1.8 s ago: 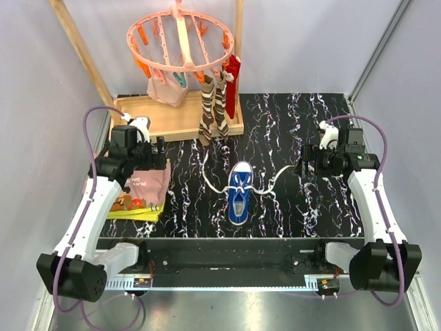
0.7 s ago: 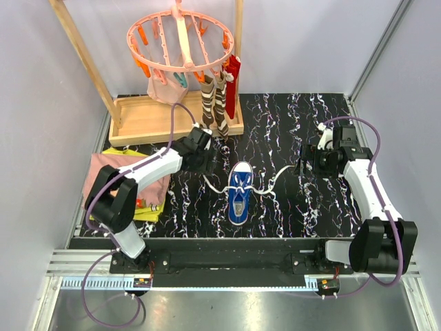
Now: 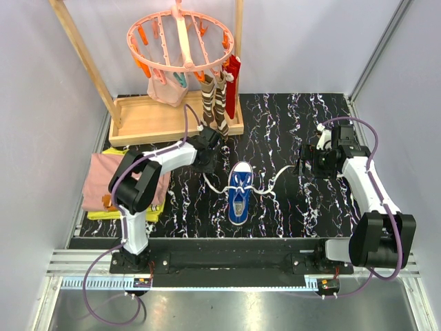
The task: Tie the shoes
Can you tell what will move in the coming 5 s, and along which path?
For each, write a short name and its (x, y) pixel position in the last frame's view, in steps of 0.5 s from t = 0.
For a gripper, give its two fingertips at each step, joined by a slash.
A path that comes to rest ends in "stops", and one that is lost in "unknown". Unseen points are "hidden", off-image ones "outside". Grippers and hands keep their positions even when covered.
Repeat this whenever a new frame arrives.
white shoelace: (243, 184) (244, 183) (244, 184) (245, 185) (243, 183) (236, 182) (229, 189) (226, 194) (226, 195) (225, 193) (222, 192)
robot's left gripper: (203, 172)/(208, 172) (207, 170)/(207, 170) (216, 176)/(216, 176) (222, 175)/(222, 175) (221, 173)/(221, 173) (220, 189)/(220, 189) (219, 210)/(219, 210) (215, 219)/(215, 219) (215, 219)/(215, 219) (218, 211)/(218, 211) (211, 168)/(211, 168)
robot's right gripper: (294, 174)/(314, 176) (292, 174)/(311, 177) (283, 174)/(294, 176) (270, 179)/(282, 180) (270, 174)/(270, 174) (221, 165)/(221, 165) (197, 195)/(197, 195) (202, 199)/(202, 199) (200, 200)/(201, 200) (213, 164)/(223, 162) (242, 171)/(251, 164)

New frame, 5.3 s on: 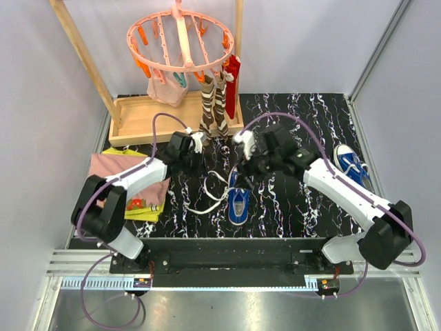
white shoelace: (220, 192) (220, 192) (220, 192) (220, 192) (221, 191) (223, 189) (229, 196) stops
robot's left gripper: (208, 175)/(208, 175) (206, 177)/(206, 177) (204, 179)/(204, 179) (204, 179)/(204, 179) (205, 179)/(205, 179) (199, 190)/(199, 190) (195, 201)/(200, 201) (227, 175)/(231, 176) (234, 180)/(237, 182) stops
robot's right gripper: (235, 186)/(241, 175) (206, 216)/(207, 204) (194, 215)/(195, 204) (195, 215)/(195, 209) (203, 204)/(203, 204) (229, 192)/(229, 192) (246, 200)/(246, 200) (249, 196)/(249, 196) stops

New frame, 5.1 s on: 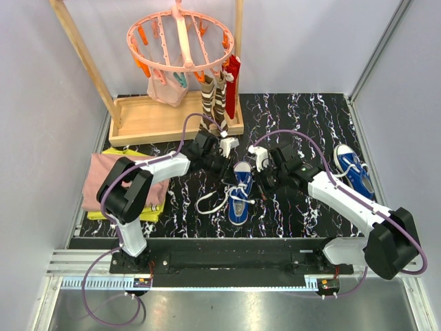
robot's left gripper: (237, 183)/(238, 184) (238, 178)/(238, 178) (237, 179)/(237, 179) (237, 179)/(237, 179) (230, 178)/(234, 180) (229, 174)/(235, 174) (236, 172)/(242, 173) (239, 176)/(243, 177) (242, 174)/(242, 174) (238, 165)/(238, 165) (228, 164)/(228, 164)
robot's right gripper: (249, 197)/(249, 197) (248, 198)/(248, 198) (243, 194)/(243, 194) (241, 184)/(241, 184) (242, 184)/(242, 184) (241, 184)/(241, 184) (241, 184)/(241, 184) (242, 184)/(242, 184) (242, 184)/(242, 184) (239, 187)/(247, 182) (217, 199)/(225, 182)

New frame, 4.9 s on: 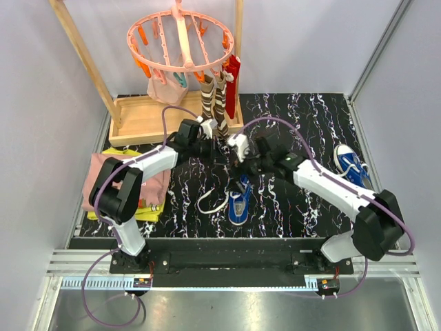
white shoelace: (228, 192) (228, 192) (228, 192) (230, 190) (240, 185) (240, 184) (238, 184) (237, 182) (236, 185) (239, 188) (240, 189)
robot's left gripper: (227, 163)/(227, 163) (227, 168)/(227, 168) (226, 171)/(226, 171) (227, 172)/(227, 172) (213, 162)/(213, 162) (192, 163)/(192, 163) (177, 168)/(177, 168) (167, 162)/(167, 162) (172, 179)/(172, 179) (175, 166)/(184, 182) (201, 165)/(206, 187)
robot's right gripper: (227, 189)/(237, 174) (201, 217)/(207, 200) (200, 216)/(204, 204) (212, 199)/(212, 199) (272, 184)/(272, 184) (295, 185)/(295, 185) (294, 191)/(294, 191) (296, 176)/(296, 176) (288, 195)/(288, 195) (281, 190)/(293, 171) (276, 194)/(282, 173)

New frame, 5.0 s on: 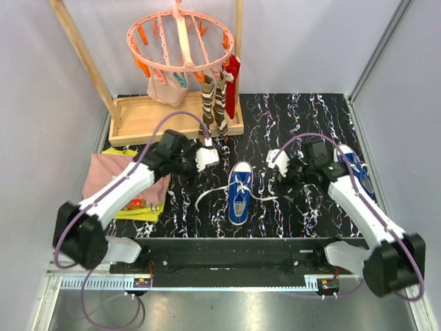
robot's left gripper: (201, 165)/(206, 187) (204, 180)/(207, 196) (207, 182)/(209, 198) (202, 191)/(202, 191) (185, 184)/(185, 184) (187, 180)/(187, 180) (183, 175)/(183, 175) (179, 191)/(179, 191) (187, 193)/(189, 199) (200, 182)/(202, 192) (214, 196)/(215, 204)
robot's right gripper: (276, 194)/(282, 173) (279, 205)/(280, 188) (276, 196)/(276, 196) (285, 197)/(285, 197) (293, 190)/(293, 190) (290, 175)/(290, 175) (289, 174)/(289, 174) (295, 196)/(295, 196) (291, 200)/(292, 192) (285, 194)/(292, 177) (283, 197)/(292, 180)

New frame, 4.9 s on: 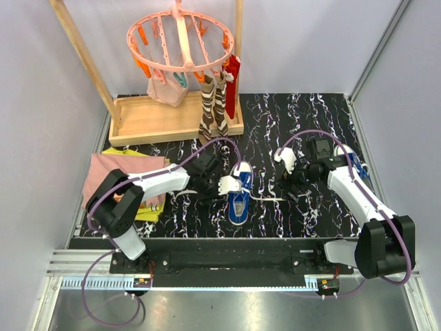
white shoelace: (240, 191) (240, 191) (240, 190) (242, 190) (242, 190) (242, 190) (243, 190) (239, 185) (233, 183) (236, 183) (235, 188)
robot's left gripper: (213, 195)/(214, 203) (219, 194)/(219, 201) (220, 194)/(220, 194) (231, 185)/(231, 185) (232, 182)/(232, 182) (232, 183)/(232, 183) (232, 183)/(232, 183) (228, 189)/(228, 189) (225, 193)/(225, 193) stops
robot's right gripper: (283, 197)/(292, 180) (283, 199)/(291, 183) (285, 199)/(292, 185) (283, 200)/(287, 190) (285, 205)/(289, 192) (293, 201)/(298, 186) (295, 195)/(295, 195) (251, 146)/(251, 146) (212, 168)/(212, 168) (223, 158)/(223, 158) (239, 193)/(239, 193)

